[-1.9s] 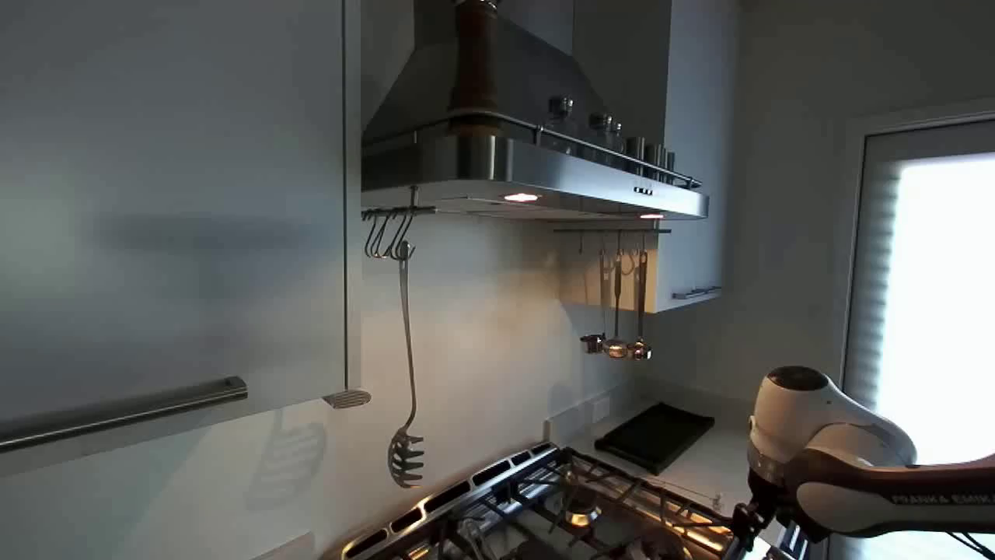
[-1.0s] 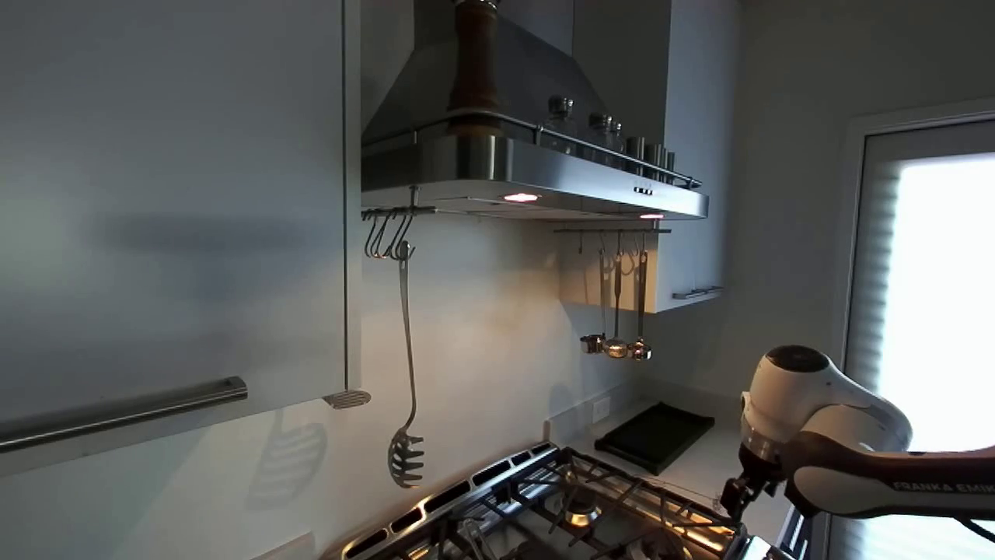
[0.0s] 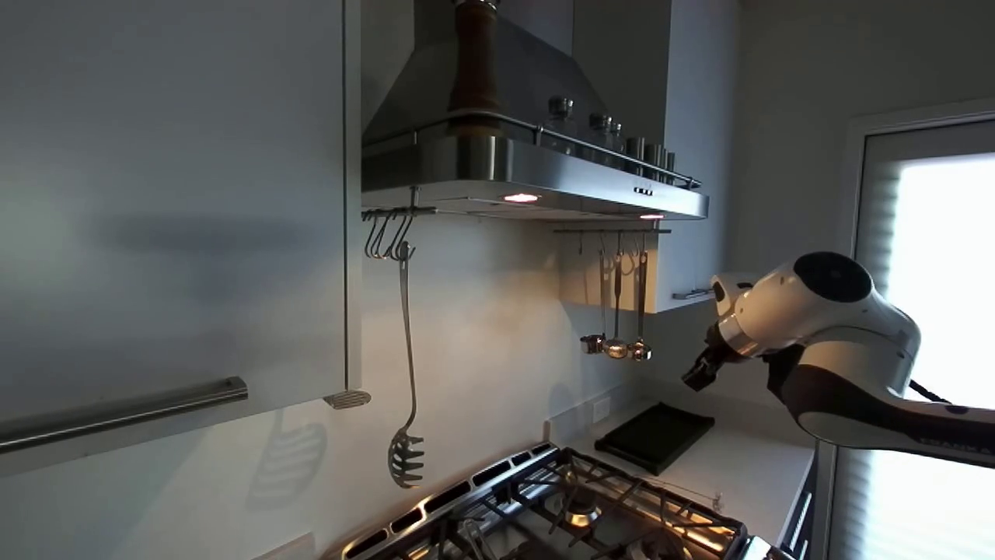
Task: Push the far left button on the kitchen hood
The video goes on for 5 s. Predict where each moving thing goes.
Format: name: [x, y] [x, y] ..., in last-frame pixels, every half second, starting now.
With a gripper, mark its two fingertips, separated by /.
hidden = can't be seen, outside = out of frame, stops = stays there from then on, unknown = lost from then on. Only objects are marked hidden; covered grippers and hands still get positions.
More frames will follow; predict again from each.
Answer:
gripper: [706, 344]/[685, 379] [700, 332]/[675, 363] [697, 302]/[665, 322] [696, 267]/[661, 281] [694, 253]/[659, 266] [693, 209]/[659, 215] [667, 191]/[649, 191] [645, 188]/[645, 188] stops

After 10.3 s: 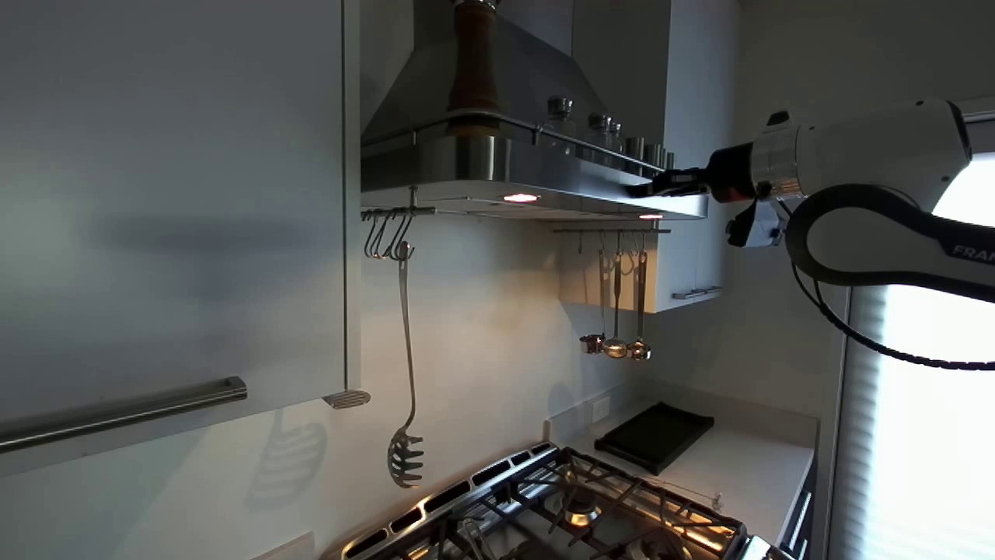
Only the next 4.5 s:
gripper: [635, 194]/[634, 194] [635, 200]/[635, 200] [635, 201]/[635, 201] [642, 197]/[626, 196] [664, 176]/[635, 172] [680, 193]/[649, 186] [708, 220]/[673, 211] [725, 242]/[689, 232] [721, 272]/[685, 261] [718, 291]/[681, 281]

